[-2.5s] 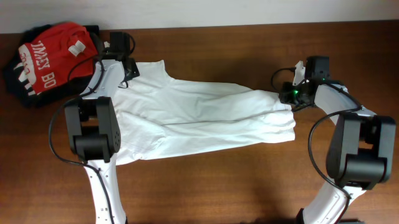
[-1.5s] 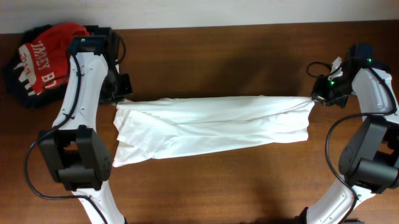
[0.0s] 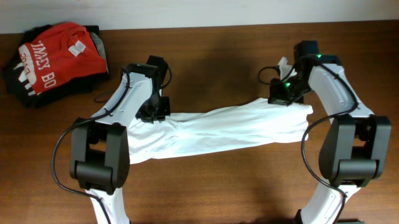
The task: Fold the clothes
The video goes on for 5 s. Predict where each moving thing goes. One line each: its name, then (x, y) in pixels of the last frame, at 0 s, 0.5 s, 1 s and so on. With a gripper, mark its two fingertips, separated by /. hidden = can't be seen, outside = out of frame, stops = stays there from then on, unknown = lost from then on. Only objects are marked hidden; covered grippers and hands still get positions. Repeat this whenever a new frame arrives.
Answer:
white t-shirt: (211, 131) (200, 134) (187, 136) (179, 137) (172, 139) (167, 141) (167, 141) (189, 138) (193, 139) (184, 142) (174, 143)
robot's left gripper: (154, 121)/(159, 120) (146, 131)/(151, 130) (120, 124)/(122, 124) (120, 137)/(124, 135) (107, 139)/(110, 138) (77, 126)/(105, 112) (80, 124)/(107, 109) stops
robot's right gripper: (269, 103)/(269, 103) (293, 117)/(293, 117) (297, 109)/(297, 109) (260, 117)/(262, 117) (273, 121)/(273, 121) (272, 107)/(298, 114) (252, 123)/(269, 130) (281, 126)/(282, 126) (267, 118)/(267, 118) (225, 132)/(225, 132) (203, 138)/(206, 137)

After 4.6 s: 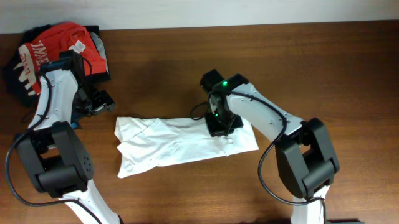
white t-shirt: (182, 142) (171, 144) (172, 143) (173, 143) (173, 143) (173, 144) (173, 145) (173, 145) (173, 145) (167, 142) (161, 140)
robot's left gripper: (82, 125)/(108, 110) (82, 125)/(108, 110) (82, 125)/(108, 110) (82, 125)/(108, 110) (82, 125)/(108, 109) (82, 125)/(108, 109) (82, 125)/(108, 109) (91, 141)/(116, 127) (98, 155)/(120, 139) (123, 149)/(124, 148) (113, 128)/(113, 128)
robot's right gripper: (219, 135)/(220, 135) (199, 140)/(202, 139) (198, 134)/(219, 129) (196, 133)/(198, 132) (190, 106)/(205, 101) (190, 117)/(193, 116) (209, 102)/(235, 97) (279, 91)/(307, 96) (275, 90)/(303, 97) stops

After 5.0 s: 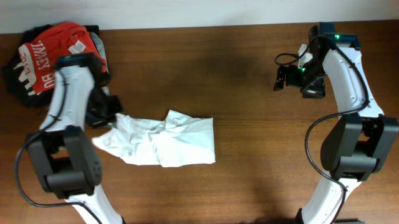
white t-shirt: (161, 140) (184, 143) (203, 148) (203, 148) (203, 147) (207, 150) (213, 149) stops
robot's left gripper: (113, 128)/(113, 128) (177, 124)/(178, 124) (203, 135)/(206, 134) (221, 146)/(232, 146) (200, 126)/(206, 126) (233, 148)/(233, 148) (213, 129)/(219, 130) (185, 155)/(191, 155) (185, 117)/(198, 118) (192, 121)/(198, 121) (151, 100)/(180, 100)

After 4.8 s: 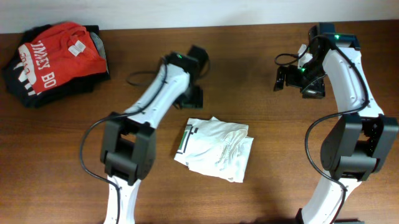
white t-shirt: (215, 149) (215, 149) (221, 151) (157, 80) (105, 40) (100, 30) (71, 40) (51, 58) stops
robot's left gripper: (171, 105)/(194, 106) (165, 116)/(187, 115) (195, 143)/(195, 143) (137, 71)/(138, 71) (87, 38)/(87, 38) (90, 21)/(91, 21) (44, 35)/(44, 35) outside/(17, 49) (39, 37)/(42, 33) (45, 46)/(67, 26) (74, 83)/(108, 73)

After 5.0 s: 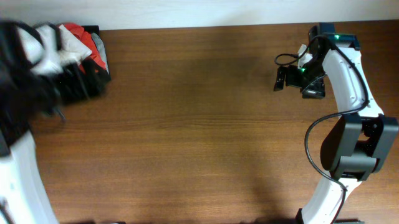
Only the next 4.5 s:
robot's left gripper: (74, 83)/(108, 73) (123, 175)/(157, 170) (123, 142)/(156, 146) (113, 133)/(148, 143) (99, 141)/(134, 144) stops
robot's right gripper: (275, 89)/(302, 96) (275, 89)/(302, 96) (275, 89)/(302, 96) (275, 89)/(302, 96) (275, 89)/(302, 96) (275, 89)/(302, 96) (274, 85)/(302, 90) (262, 69)/(294, 58) (269, 118)/(304, 107) (275, 136)/(309, 130)

